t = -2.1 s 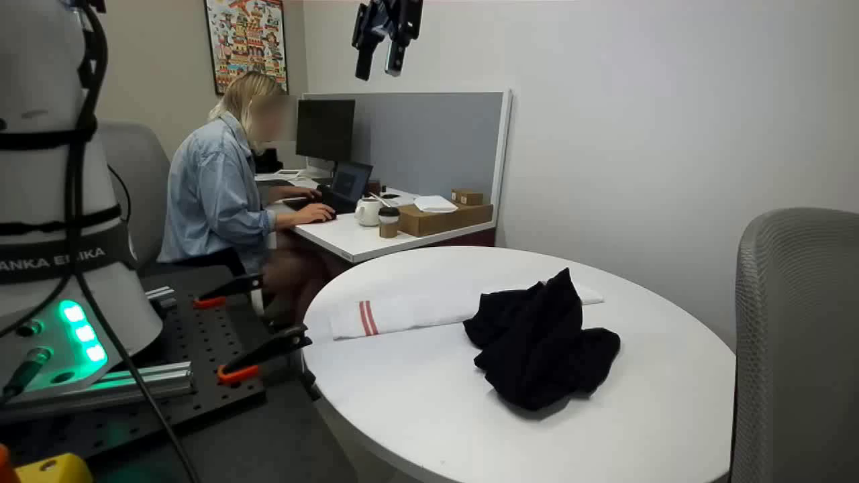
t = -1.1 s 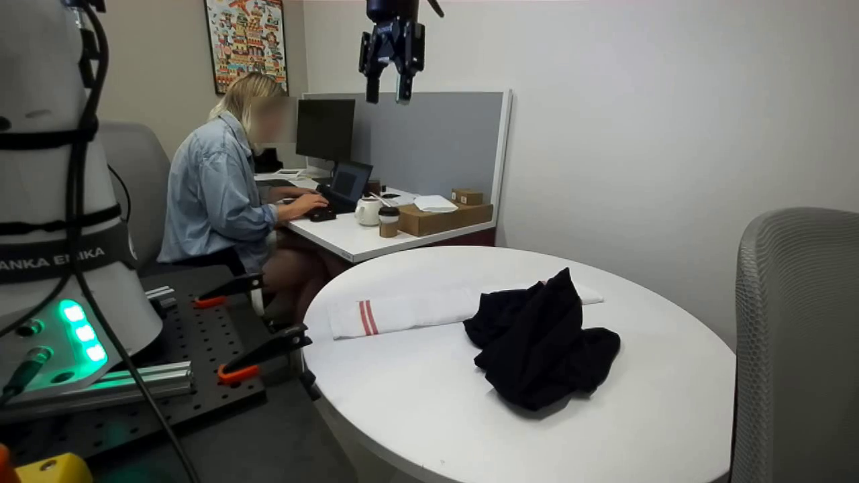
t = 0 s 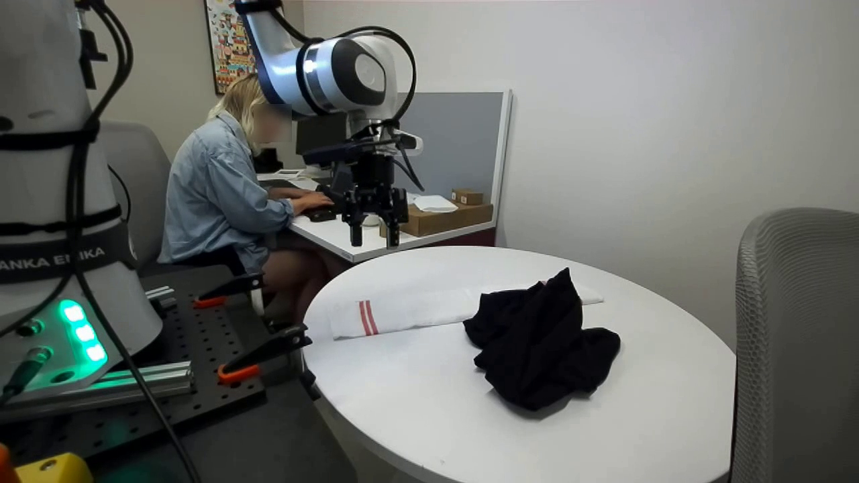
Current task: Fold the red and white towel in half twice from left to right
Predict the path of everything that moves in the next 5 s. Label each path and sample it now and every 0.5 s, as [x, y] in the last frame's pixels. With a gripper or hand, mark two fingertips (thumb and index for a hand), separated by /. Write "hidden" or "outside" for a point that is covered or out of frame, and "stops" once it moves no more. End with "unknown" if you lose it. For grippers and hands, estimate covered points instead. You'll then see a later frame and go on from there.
human hand on the right: [321, 201]/[333, 203] [319, 203]/[330, 204] [319, 203]/[330, 203] [318, 203]/[330, 203] [317, 203]/[330, 203] [315, 206]/[327, 206] [310, 212]/[322, 214] stops
gripper: [393, 249]/[361, 247] [390, 276]/[352, 273] [374, 297]/[332, 293] [366, 309]/[323, 306] [372, 310]/[331, 308] [371, 316]/[331, 315] [366, 322]/[325, 320] [362, 326]/[330, 325] [359, 327]/[338, 326] [352, 327]/[347, 327] [351, 324]/[346, 324]

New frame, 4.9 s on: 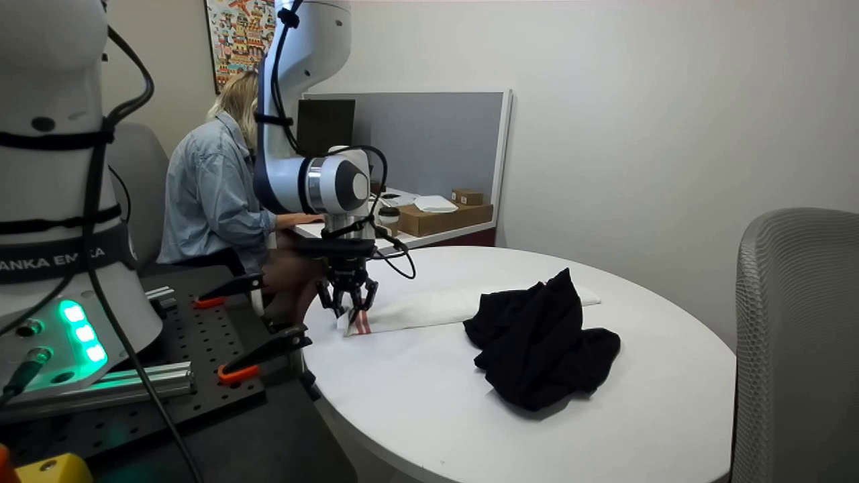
white towel with red stripes: [460, 306] [460, 303] [457, 301] [444, 299] [428, 297] [417, 291] [406, 286] [405, 278] [412, 259] [419, 245] [427, 246]
human hand on the right: [313, 216]/[325, 219] [312, 215]/[324, 218] [311, 215]/[323, 217] [311, 215]/[323, 217] [312, 214]/[325, 217] [315, 213]/[327, 216] [318, 212]/[330, 215] [322, 212]/[334, 215] [325, 211]/[336, 214] [319, 200]/[331, 199] [317, 201]/[329, 201]
gripper: [350, 326]/[346, 326] [353, 312]/[348, 311] [355, 288]/[351, 288] [339, 280]/[334, 280] [324, 269]/[319, 269] [329, 233]/[324, 234] [315, 216]/[311, 218] [348, 183]/[344, 184] [379, 147]/[375, 149] [400, 137]/[396, 139] [425, 149]/[420, 150]

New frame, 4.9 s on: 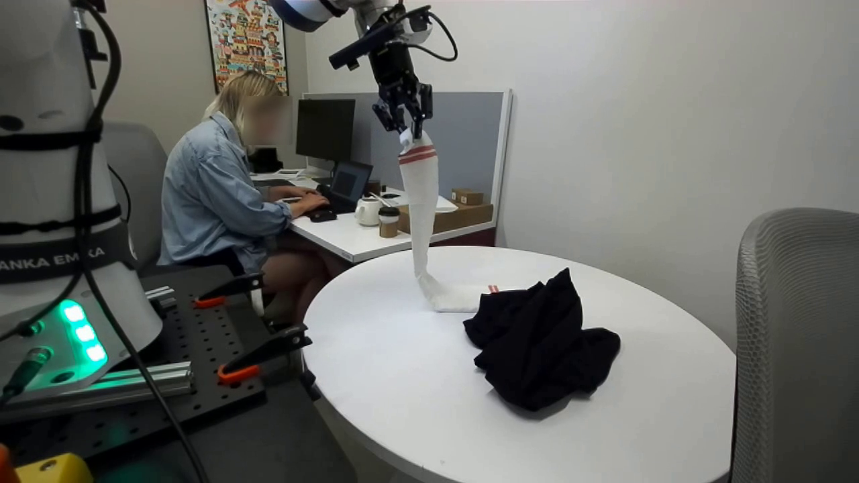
white towel with red stripes: [425, 244] [433, 250] [439, 257] [448, 267] [458, 278] [460, 283] [457, 283] [449, 284] [449, 284] [454, 283] [459, 285]
gripper: [418, 144]/[414, 145] [440, 158]/[436, 159] [455, 164]/[451, 165] [468, 181]/[464, 182] [478, 199]/[473, 200] [487, 208]/[482, 209] [468, 203]/[464, 204] [446, 192]/[442, 193] [448, 180]/[444, 181] [470, 189]/[466, 190] [480, 205]/[476, 205]

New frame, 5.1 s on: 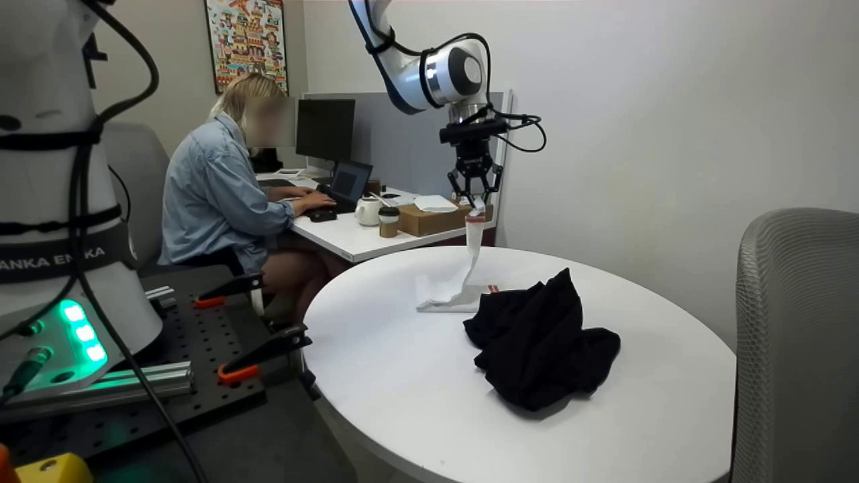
white towel with red stripes: [460, 286] [468, 286] [476, 288] stops
gripper: [482, 210]/[478, 210] [508, 222]/[503, 222] [522, 231]/[507, 232] [529, 225]/[496, 227] [509, 230]/[474, 231] [480, 250]/[446, 249] [455, 271]/[420, 270] [445, 284]/[411, 287] [439, 293]/[411, 296] [432, 298]/[425, 298] [430, 298]/[427, 298]

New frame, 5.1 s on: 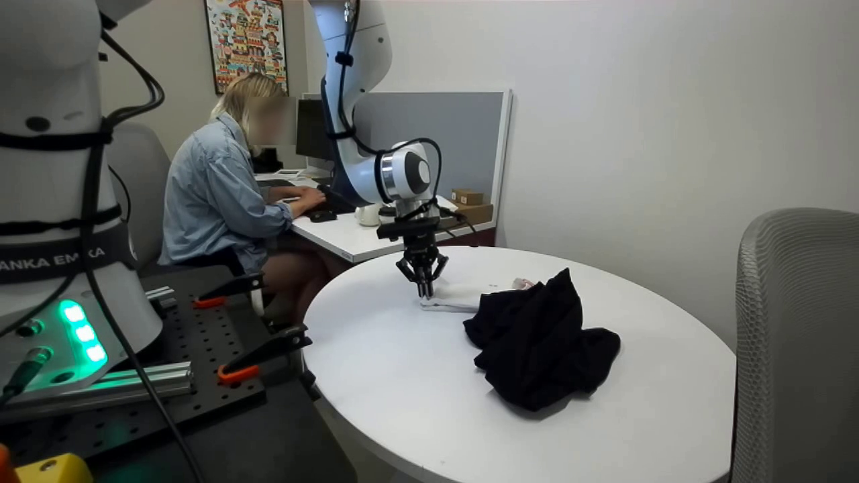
white towel with red stripes: [476, 294] [456, 288] [435, 282] [424, 269] [422, 265] [427, 268] [432, 273] [437, 279] [439, 284] stops
gripper: [429, 297]/[426, 298] [412, 279]/[409, 279] [399, 254]/[395, 254] [403, 212]/[399, 213] [408, 210]/[405, 210] [424, 222]/[421, 222] [434, 232]/[431, 232] [450, 243]/[447, 243] [465, 254]/[449, 252] [467, 248]/[437, 242] [449, 241]/[424, 229]

